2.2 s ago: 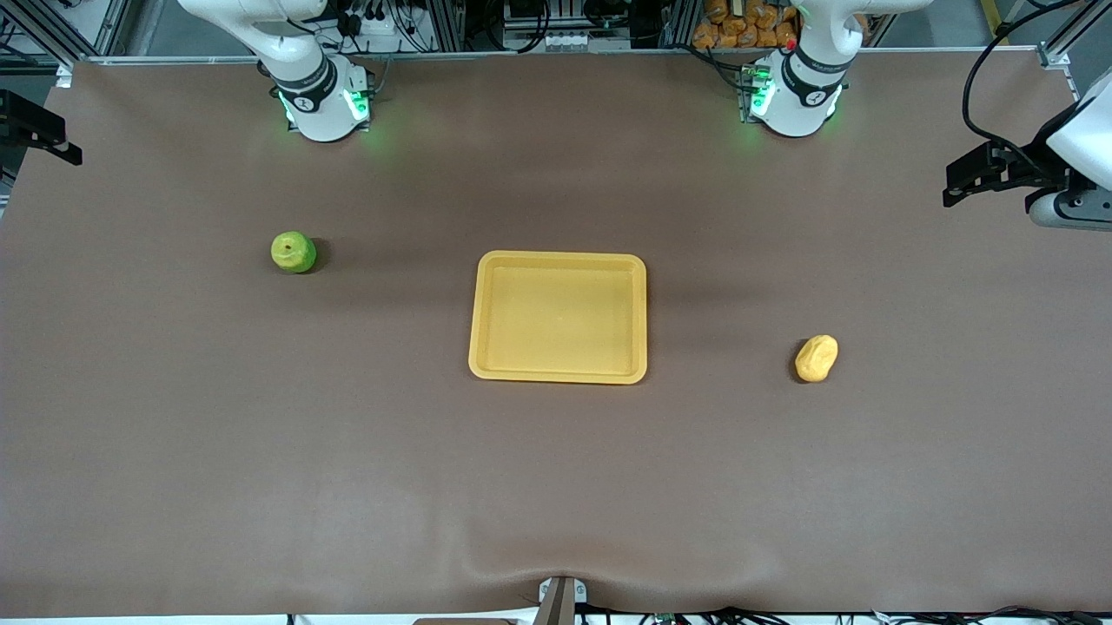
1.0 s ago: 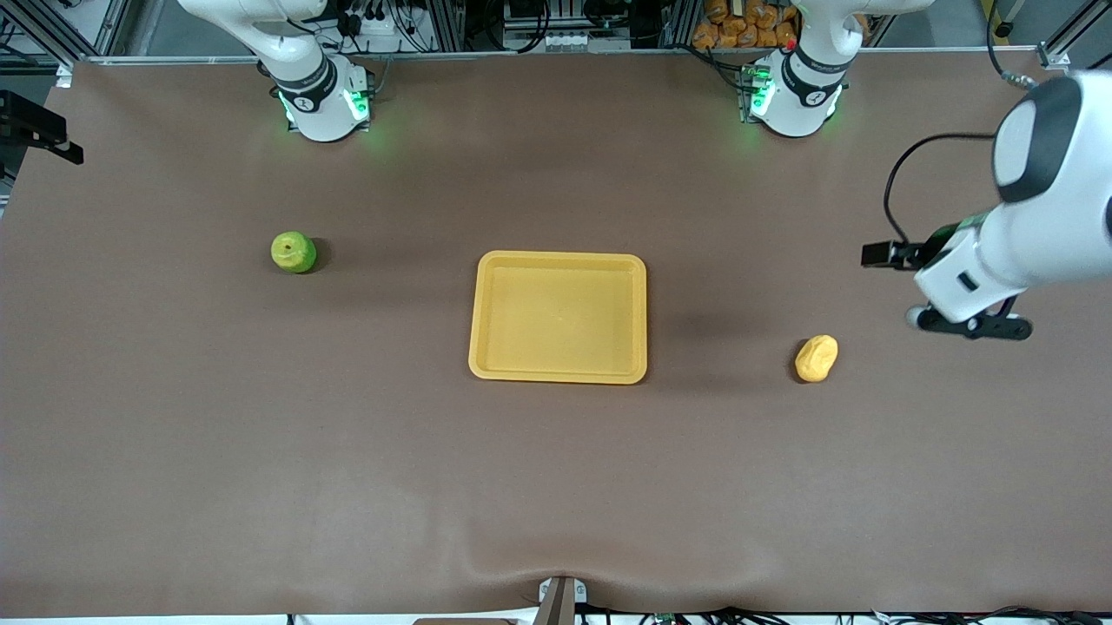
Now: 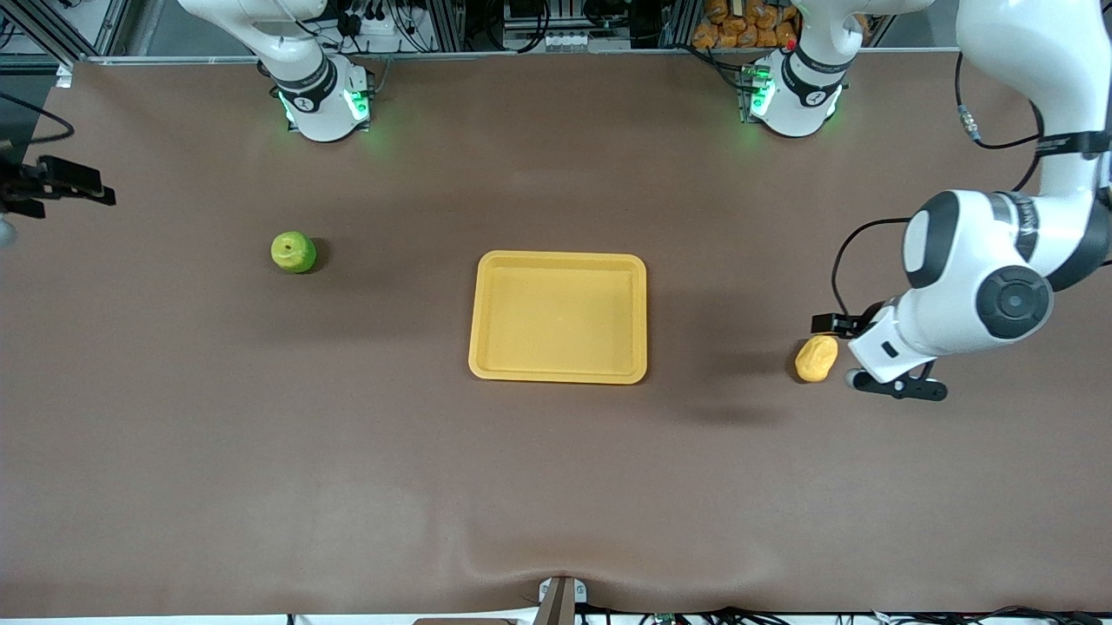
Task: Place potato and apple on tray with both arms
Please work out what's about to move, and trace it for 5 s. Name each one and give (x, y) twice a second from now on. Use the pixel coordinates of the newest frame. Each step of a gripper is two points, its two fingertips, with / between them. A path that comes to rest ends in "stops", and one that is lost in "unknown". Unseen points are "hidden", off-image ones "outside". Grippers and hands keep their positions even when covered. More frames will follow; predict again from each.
yellow potato: (817, 358) (817, 358) (817, 358) (817, 358) (817, 358) (817, 358) (816, 358) (817, 363) (822, 369) (802, 363) (750, 340)
robot's left gripper: (821, 335)/(875, 342) (797, 347)/(847, 360) (791, 350)/(839, 366) (798, 354)/(845, 372) (797, 356)/(842, 374) (795, 355)/(839, 373) (801, 359)/(826, 369) (802, 362)/(827, 372) (815, 370)/(842, 379) (784, 365)/(812, 371) (743, 335)/(772, 339)
robot's right gripper: (47, 210)/(112, 198) (90, 242)/(148, 230) (124, 260)/(177, 250) (180, 269)/(227, 264) (215, 266)/(258, 262) (238, 264)/(278, 262) (253, 260)/(291, 259) (271, 259)/(309, 258) (276, 255)/(314, 255) (281, 255)/(313, 255) (271, 251)/(303, 250)

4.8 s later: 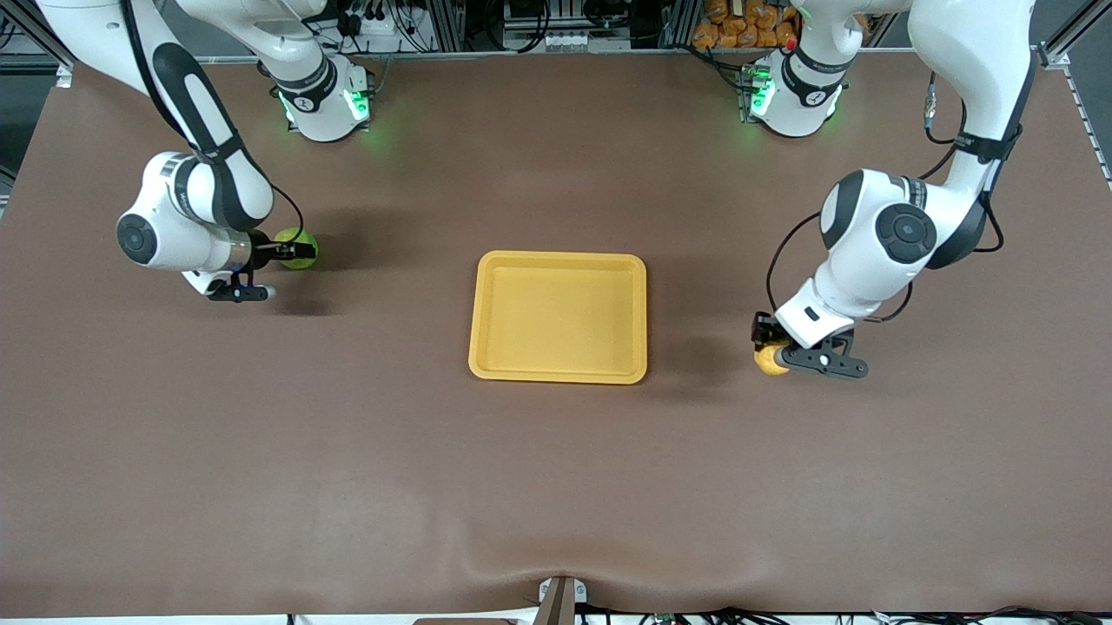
green apple: (295, 248) (273, 241) (268, 241) (307, 239) (346, 238) (384, 240) (415, 243) (440, 247) (462, 253) (483, 261) (499, 277)
yellow potato: (777, 354) (721, 323) (631, 314) (602, 318) (598, 319) (612, 320) (620, 322) (621, 324) (622, 325) hidden hidden
robot's left gripper: (761, 353)/(789, 358) (707, 319)/(736, 321) (616, 308)/(645, 307) (577, 318)/(604, 316) (591, 326)/(615, 324) (605, 325)/(629, 322) (616, 329)/(640, 326) (615, 328)/(639, 326) (604, 327)/(647, 323) (613, 340)/(661, 335) (675, 339)/(727, 339)
robot's right gripper: (279, 254)/(311, 253) (259, 248)/(292, 246) (252, 248)/(286, 246) (293, 245)/(331, 248) (329, 242)/(367, 248) (367, 244)/(405, 253) (395, 244)/(433, 255) (423, 247)/(459, 260) (442, 254)/(477, 269) (466, 261)/(499, 277) (482, 279)/(513, 298)

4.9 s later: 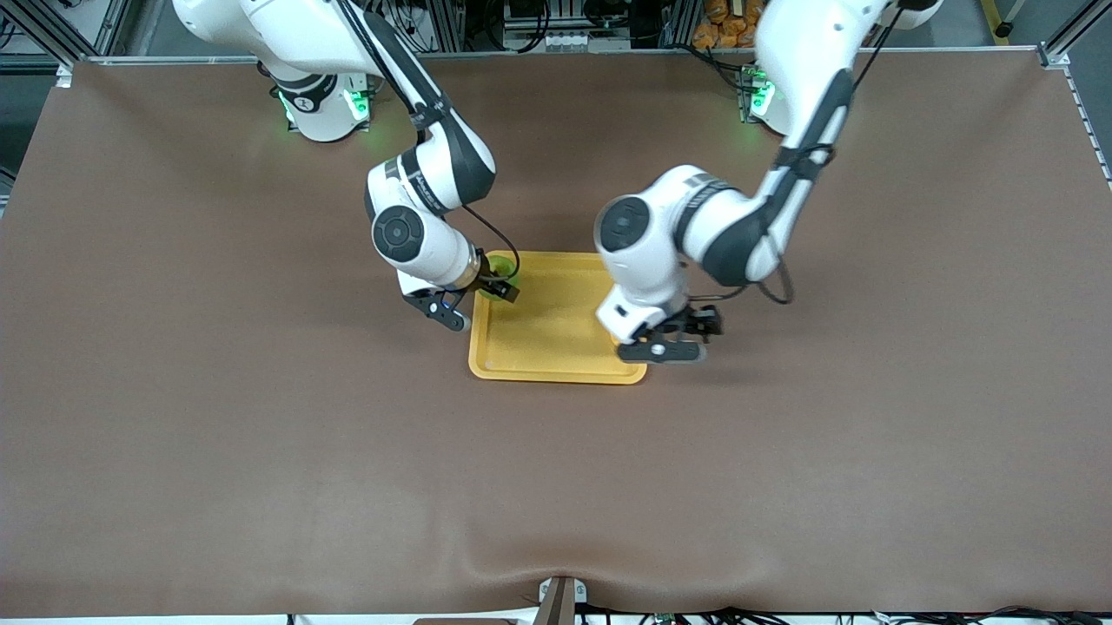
green apple: (497, 274) (506, 291) (509, 297) stops
robot's left gripper: (656, 342)/(707, 340) (749, 319)/(805, 328) (784, 290)/(838, 304) (802, 270)/(856, 282) (841, 254)/(899, 258) (835, 267)/(895, 265) (872, 261)/(940, 265) (905, 229)/(980, 237) (917, 208)/(993, 214) (925, 216)/(1002, 220) (929, 216)/(1006, 222)
robot's right gripper: (479, 274)/(510, 292) (489, 291)/(520, 311) (494, 292)/(528, 316) (484, 285)/(521, 309) (443, 273)/(482, 302) (390, 262)/(432, 294) (312, 261)/(359, 292) (257, 271)/(307, 295) (195, 276)/(247, 291) (98, 270)/(165, 273) (33, 200)/(105, 205)

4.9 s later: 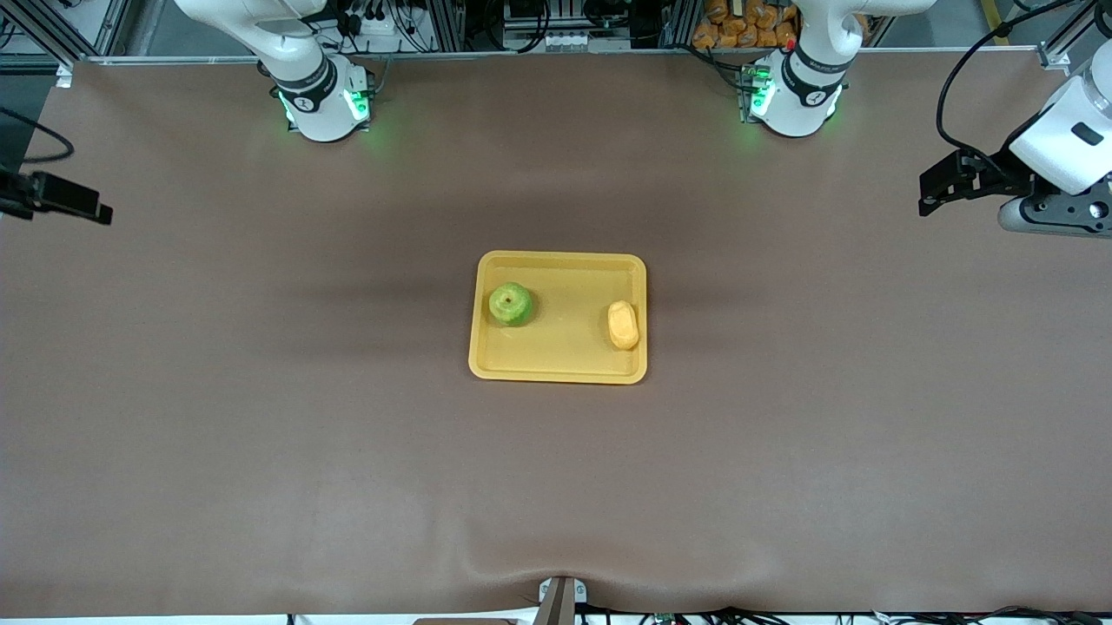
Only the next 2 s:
robot's right gripper: (36, 211)/(109, 216) (26, 167)/(94, 173) (15, 166)/(82, 173) (7, 167)/(76, 175) (17, 169)/(87, 175)

